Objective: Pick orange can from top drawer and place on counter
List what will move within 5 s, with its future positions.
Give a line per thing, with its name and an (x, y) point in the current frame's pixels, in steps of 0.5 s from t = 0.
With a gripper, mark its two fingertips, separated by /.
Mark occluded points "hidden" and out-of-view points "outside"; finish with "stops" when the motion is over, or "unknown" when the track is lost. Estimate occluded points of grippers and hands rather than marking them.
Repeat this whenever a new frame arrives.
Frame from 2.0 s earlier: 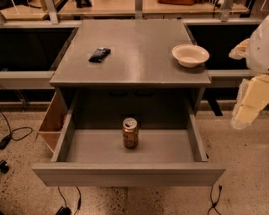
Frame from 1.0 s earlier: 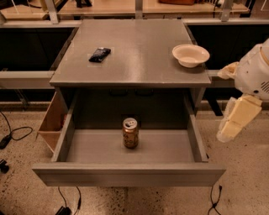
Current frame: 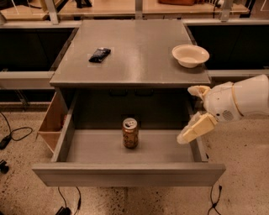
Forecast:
orange can: (130, 133) (130, 133) (130, 133) (130, 133) (130, 133) (130, 130) (129, 123) (131, 96) (124, 68) (117, 49) (116, 41)
robot gripper: (179, 141)/(189, 90) (167, 141)/(175, 94) (151, 142)/(159, 99) (139, 146)/(147, 105) (127, 149)/(135, 109) (119, 139)/(124, 113) (116, 128)/(120, 110) (115, 99)/(118, 82) (106, 69)/(110, 53) (98, 47)/(103, 33) (97, 38)/(102, 25)

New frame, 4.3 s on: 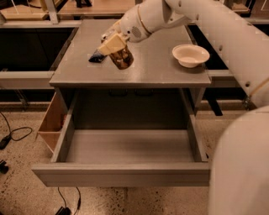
orange can: (117, 51) (116, 43) (115, 35) (117, 28) (127, 24) (137, 26) (142, 31) (141, 27) (139, 25) stops
robot gripper: (99, 50)/(103, 36) (98, 41)/(102, 28) (97, 32)/(101, 20) (99, 24)/(104, 13) (110, 19)/(116, 10) (121, 20)/(128, 12) (128, 24)/(136, 17) (129, 19)/(144, 13) (127, 16)/(146, 10) (127, 16)/(146, 10) (126, 16)/(148, 9)

